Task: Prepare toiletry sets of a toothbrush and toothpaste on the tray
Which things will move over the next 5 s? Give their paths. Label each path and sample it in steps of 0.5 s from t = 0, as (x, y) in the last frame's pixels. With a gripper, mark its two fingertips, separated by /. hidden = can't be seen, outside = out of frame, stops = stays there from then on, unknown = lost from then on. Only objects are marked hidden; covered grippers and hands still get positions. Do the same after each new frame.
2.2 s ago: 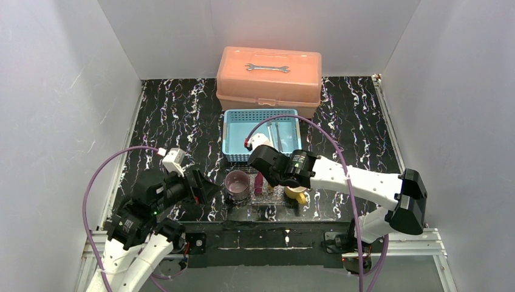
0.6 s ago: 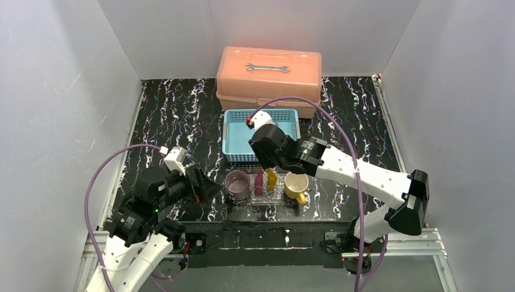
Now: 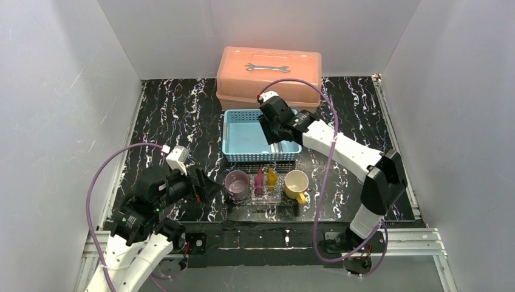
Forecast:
gray toothbrush: (279, 138) (279, 138) (279, 138) (279, 138) (279, 138) (280, 138) (281, 138) (283, 132) (281, 124) (277, 127) (266, 154)
robot's left gripper: (205, 179)/(222, 186) (207, 179)/(224, 186) (207, 179)/(224, 186) (207, 179)/(225, 186) (207, 179)/(225, 186) (207, 179)/(225, 186) (207, 179)/(225, 186) (208, 179)/(225, 186) (208, 179)/(225, 186) (211, 179)/(228, 187) (219, 172)/(230, 183)
robot's right gripper: (269, 137)/(279, 133) (275, 133)/(281, 131) (278, 135)/(284, 133) (278, 136)/(283, 134) (276, 137)/(282, 135) (279, 136)/(279, 135) (280, 134)/(280, 134) (281, 121)/(281, 121) (278, 109)/(278, 109) (270, 128)/(270, 127) (258, 171)/(258, 171)

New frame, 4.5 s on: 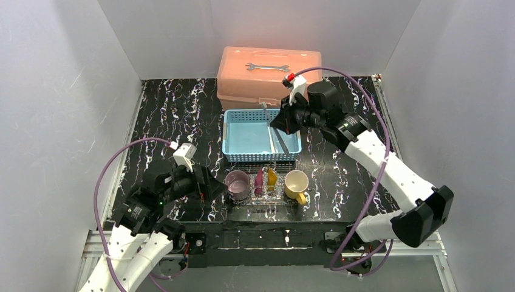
gray toothbrush: (276, 129) (265, 157) (253, 184) (245, 204) (244, 207) (242, 209) (242, 209) (240, 209) (234, 200) (238, 202) (244, 200)
robot's left gripper: (210, 180)/(227, 187) (217, 172)/(230, 183) (225, 177)/(231, 191) (227, 185)/(228, 198) (226, 191)/(226, 198) (225, 196)/(226, 198) (225, 196)/(225, 197) (224, 195)/(224, 196) (222, 186)/(223, 186) (233, 188)/(234, 189) (245, 188)/(246, 189)
robot's right gripper: (272, 123)/(272, 123) (260, 166)/(260, 165) (249, 193)/(249, 192) (239, 203)/(239, 203) (237, 205)/(237, 205) (236, 207)/(236, 207) (236, 208)/(235, 206) (242, 204)/(242, 190) (250, 180)/(257, 168) (253, 171)/(263, 162) (263, 165)/(275, 157)

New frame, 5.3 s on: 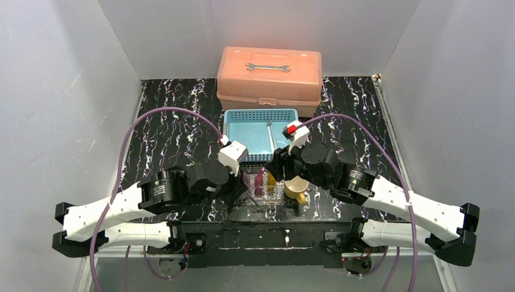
robot's left gripper: (247, 186)/(248, 187) (253, 183)/(254, 184) (253, 182)/(254, 183) (254, 185)/(255, 185) (256, 186)/(257, 187) (257, 188)/(258, 189) (259, 186)/(260, 187) (261, 187)/(262, 187) (263, 186)/(264, 187) (259, 187)/(262, 190) (253, 186)/(262, 192)
robot's right gripper: (265, 165)/(277, 157) (270, 165)/(283, 157) (272, 167)/(285, 159) (273, 168)/(285, 161) (274, 169)/(286, 162) (274, 170)/(287, 163) stops

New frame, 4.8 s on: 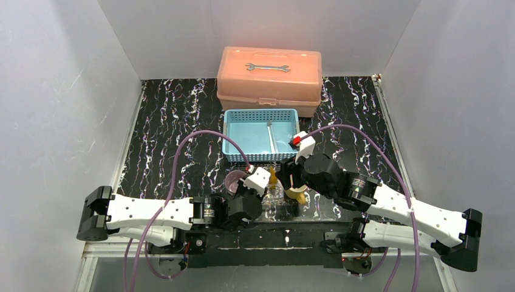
robot's left gripper: (258, 187)/(262, 191) (250, 184)/(261, 193) (243, 177)/(260, 189) (226, 169)/(244, 179) (213, 173)/(231, 179) (209, 176)/(228, 184) (207, 177)/(226, 185) stops
robot's right gripper: (275, 173)/(290, 165) (274, 172)/(289, 163) (265, 157)/(281, 149) (270, 142)/(284, 137) (266, 136)/(275, 134) (265, 138)/(273, 135) (264, 137)/(272, 134) (266, 138)/(272, 136) (269, 137)/(271, 136) (267, 136)/(268, 136) (262, 121)/(263, 121)

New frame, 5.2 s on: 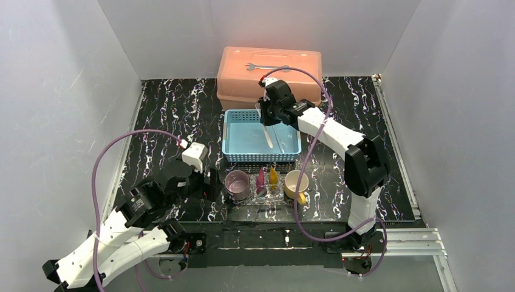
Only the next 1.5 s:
white toothbrush: (265, 127) (263, 116) (259, 128) (244, 147)
robot's left gripper: (204, 176)/(224, 184) (208, 170)/(227, 178) (222, 167)/(237, 175) (237, 173)/(245, 182)
robot's right gripper: (262, 120)/(263, 119) (261, 107)/(262, 107) (258, 120)/(259, 119) (240, 140)/(241, 140)

